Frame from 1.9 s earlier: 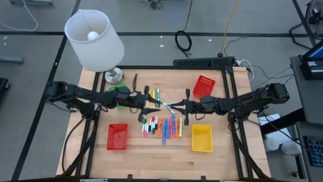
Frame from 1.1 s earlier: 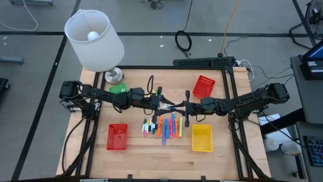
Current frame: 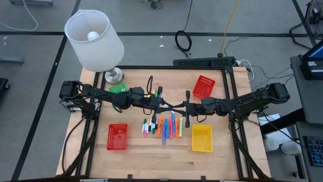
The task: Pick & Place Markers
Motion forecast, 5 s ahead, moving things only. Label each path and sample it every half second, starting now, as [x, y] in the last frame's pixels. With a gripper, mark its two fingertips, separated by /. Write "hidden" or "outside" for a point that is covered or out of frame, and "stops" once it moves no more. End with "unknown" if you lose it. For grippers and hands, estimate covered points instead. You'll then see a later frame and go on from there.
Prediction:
light blue and white marker: [171, 107] [169, 106] hidden hidden [120, 98] [120, 98] [120, 97] [121, 96] stops
robot's left gripper: [175, 108]/[174, 110] [170, 104]/[170, 106] [138, 88]/[138, 89] [121, 89]/[122, 89] [121, 93]/[122, 94] [121, 91]/[125, 94] [144, 93]/[144, 99] [140, 107]/[139, 113] stops
robot's right gripper: [170, 108]/[170, 108] [175, 106]/[177, 100] [183, 105]/[186, 98] [183, 105]/[185, 98] [183, 105]/[185, 98] [183, 105]/[185, 98] [183, 106]/[185, 99] [181, 110]/[182, 103] [182, 112]/[182, 105] stops

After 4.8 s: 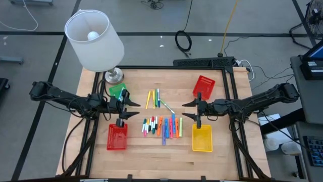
light green and white marker: [167, 106] [167, 106] [167, 106] [167, 106] [167, 106] [166, 107] [170, 106] [176, 105] [180, 103] stops
dark blue and white marker: [158, 98] [158, 98] [158, 98] [158, 98] [158, 98] [157, 99] [158, 99] [160, 100] [161, 100] [164, 100] [166, 100]
robot's right gripper: [182, 113]/[182, 106] [181, 113]/[181, 106] [168, 112]/[170, 106] [166, 110]/[169, 105] [168, 111]/[171, 106] [172, 108]/[172, 108] [173, 108]/[173, 108] [176, 106]/[176, 106] [181, 104]/[181, 104] stops

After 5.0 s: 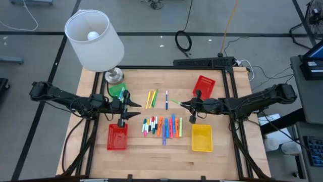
light green and white marker: [180, 103] [180, 105] [179, 108] [179, 112] [179, 114] [179, 114] [179, 114] [170, 110] [144, 96] [119, 88] [119, 93]
dark blue and white marker: [167, 100] [170, 100] [173, 100] [177, 99] [181, 99] [184, 98] [188, 97] [190, 96] stops
robot's left gripper: [142, 107]/[141, 113] [147, 106]/[147, 113] [157, 107]/[157, 114] [170, 110]/[170, 116] [180, 112]/[180, 118] [181, 112]/[180, 119] [181, 114]/[181, 116] [179, 112]/[179, 114] [144, 92]/[145, 93] [119, 91]/[120, 92] [116, 95]/[117, 95]
robot's right gripper: [181, 104]/[181, 104] [180, 106]/[180, 105] [178, 110]/[178, 109] [178, 115]/[178, 114] [178, 115]/[178, 114] [178, 115]/[178, 114] [179, 116]/[179, 115] [179, 116]/[180, 111] [180, 116]/[181, 108] stops

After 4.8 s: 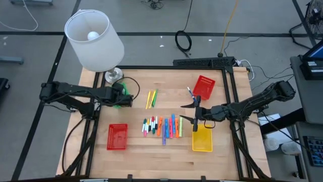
light green and white marker: [119, 90] [119, 98] stops
robot's left gripper: [117, 95]/[119, 95] [119, 96]/[120, 96] [117, 95]/[122, 98] [132, 84]/[136, 90] [150, 105]/[147, 114] [150, 97]/[149, 105] [146, 94]/[145, 102] stops
robot's right gripper: [180, 115]/[181, 107] [180, 115]/[181, 107] [180, 115]/[181, 107] [181, 107]/[184, 101] [187, 106]/[191, 100] [190, 104]/[193, 99] [192, 102]/[195, 98] [193, 105]/[197, 101] [190, 101]/[194, 97] stops

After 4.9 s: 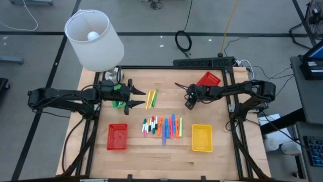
dark blue and white marker: hidden hidden [183, 97] [170, 98] [171, 102] stops
robot's left gripper: [146, 94]/[146, 102] [146, 94]/[146, 102] [146, 94]/[146, 102] [148, 92]/[148, 100] [158, 96]/[157, 104] [169, 96]/[169, 105] [170, 100]/[169, 109] [170, 100]/[169, 109] [170, 99]/[169, 107] [176, 100]/[175, 109] [174, 100]/[173, 108]
robot's right gripper: [188, 99]/[192, 96] [191, 98]/[191, 98] [185, 99]/[185, 99] [171, 100]/[171, 99] [170, 103]/[170, 102] stops

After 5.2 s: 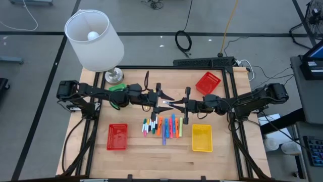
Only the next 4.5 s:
dark blue and white marker: [172, 104] [172, 104] [168, 101] hidden [120, 95] [119, 97] [119, 98] [119, 98] [119, 98] hidden
robot's left gripper: [174, 100]/[173, 108] [174, 100]/[173, 107] [172, 99]/[172, 100] [139, 86]/[139, 87] [122, 90]/[123, 91] [119, 91]/[120, 92] [119, 91]/[122, 92] [135, 89]/[137, 92] [136, 102]/[136, 105] [133, 100]/[133, 103]
robot's right gripper: [169, 104]/[169, 104] [169, 104]/[169, 104] [171, 103]/[171, 101] [183, 102]/[185, 96] [187, 97]/[190, 91] [187, 97]/[190, 91] [187, 97]/[190, 91] [190, 99]/[192, 93] [190, 101]/[192, 95] [189, 102]/[192, 96]

